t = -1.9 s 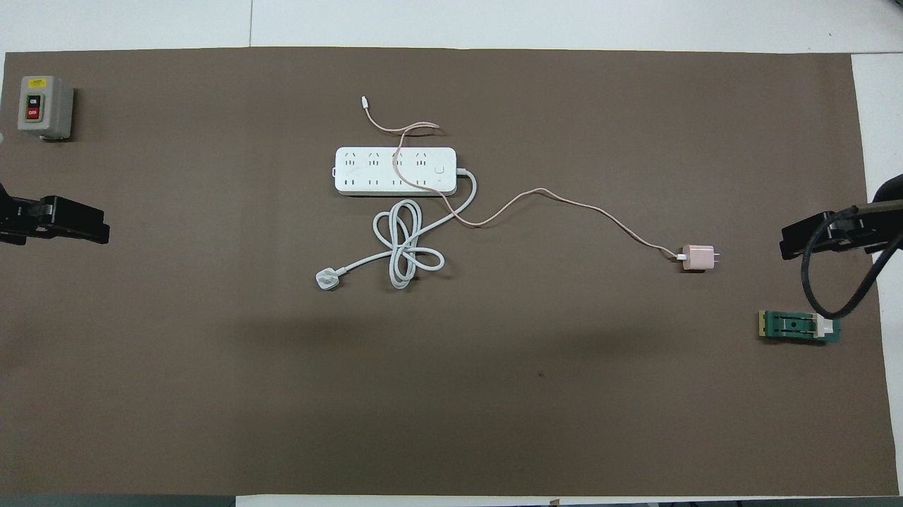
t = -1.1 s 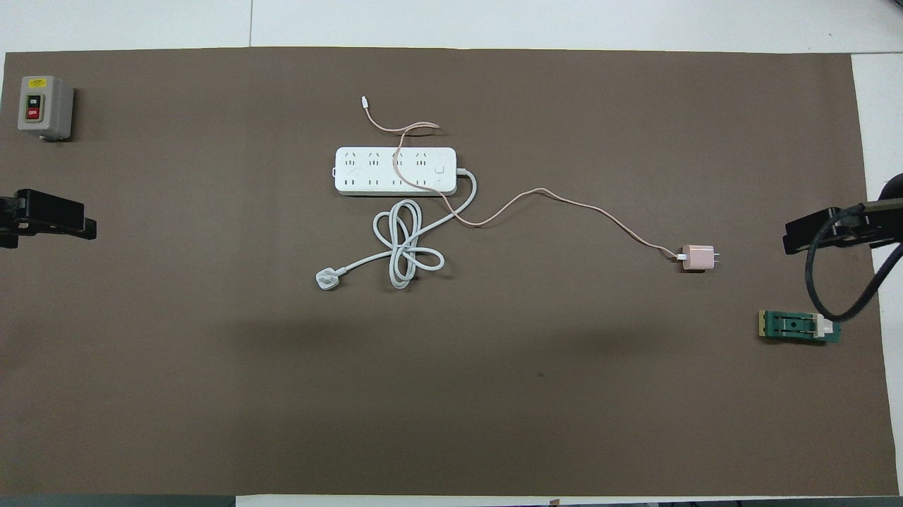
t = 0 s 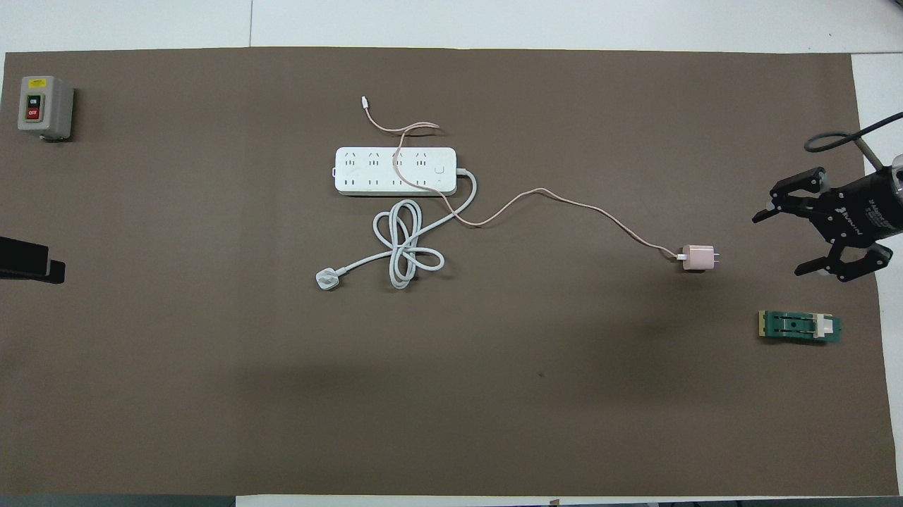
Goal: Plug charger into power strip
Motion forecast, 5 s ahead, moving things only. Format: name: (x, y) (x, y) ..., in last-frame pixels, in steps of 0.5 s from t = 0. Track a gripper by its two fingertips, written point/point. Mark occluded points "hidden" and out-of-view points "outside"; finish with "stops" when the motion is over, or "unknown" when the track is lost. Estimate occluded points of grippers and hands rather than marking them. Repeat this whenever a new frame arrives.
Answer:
pink charger with cable: (698, 258) (698, 258) (698, 258) (698, 258) (698, 259) (691, 260) (658, 246) (566, 226) (478, 218) (419, 216) (405, 213)
robot's left gripper: (53, 273)/outside (65, 250)/outside (151, 196)/(127, 212) (182, 193)/(180, 210) (202, 190)/(211, 208) (235, 202)/(243, 211) (251, 201)/(259, 209) (298, 202)/(304, 208) (343, 194)/(346, 199) (359, 209)/(363, 216) (365, 207)/(369, 217)
robot's right gripper: (796, 267)/(756, 219) (753, 274)/(729, 224) (722, 276)/(707, 228) (712, 284)/(699, 236) (701, 283)/(692, 245) (696, 275)/(690, 251) (671, 256)/(663, 230) (589, 233)/(581, 204) (476, 235)/(469, 205) (419, 233)/(417, 202) (411, 233)/(408, 202)

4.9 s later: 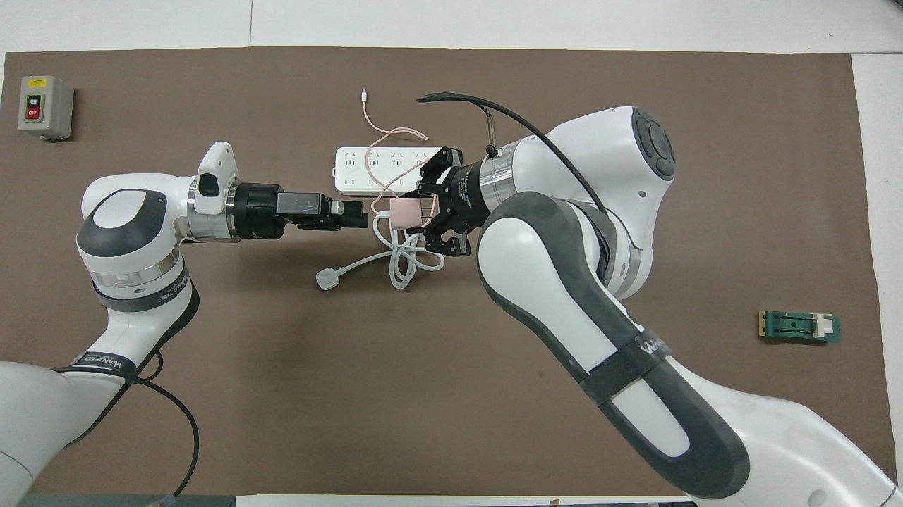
pink charger with cable: (405, 213) (404, 214) (404, 215) (401, 216) (385, 218) (322, 203) (294, 156) hidden hidden hidden hidden
robot's left gripper: (361, 208)/(366, 218) (393, 208)/(394, 218) (399, 205)/(398, 215) (403, 211)/(403, 215) (394, 215)/(394, 218) (318, 203)/(313, 200) (282, 166)/(273, 154) (318, 135)/(311, 118) (326, 164)/(324, 148) (341, 176)/(339, 160) (351, 189)/(348, 173)
robot's right gripper: (411, 230)/(409, 200) (409, 234)/(405, 204) (408, 234)/(405, 204) (407, 233)/(403, 203) (400, 236)/(398, 201) (434, 225)/(434, 164) (595, 219)/(565, 157) (751, 208)/(683, 190) (817, 230)/(737, 226) (823, 244)/(743, 241) (831, 241)/(752, 242)

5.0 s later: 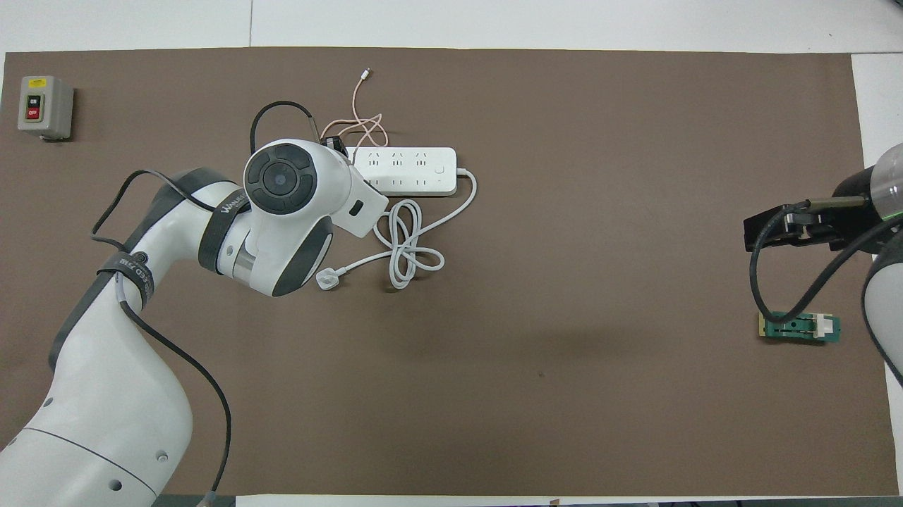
robot's left gripper: (351, 189)/(348, 174) (331, 183)/(329, 168) (324, 181)/(322, 165) (338, 186)/(336, 170) (346, 188)/(343, 173) stops

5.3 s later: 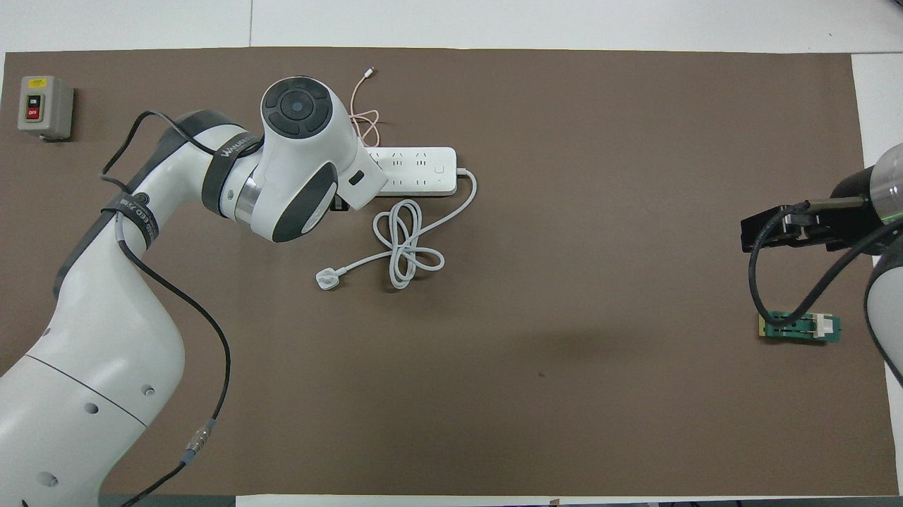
robot's left gripper: (347, 187)/(347, 172) (355, 191)/(355, 168) (335, 183)/(331, 128) (208, 185)/(185, 121) (78, 228)/(15, 183) (71, 201)/outside (74, 218)/outside (72, 232)/outside (74, 239)/outside stops

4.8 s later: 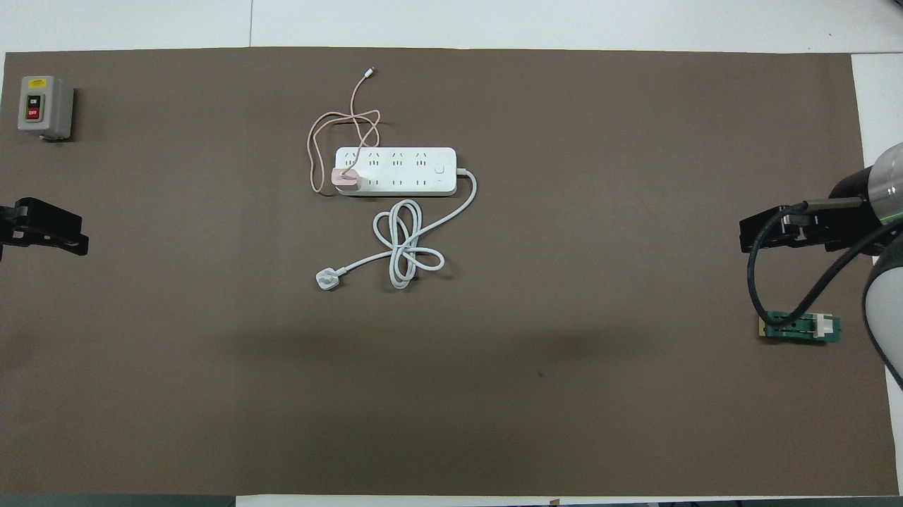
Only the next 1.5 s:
robot's left gripper: (78, 246)/outside (74, 242)/outside (75, 238)/outside (79, 223)/outside

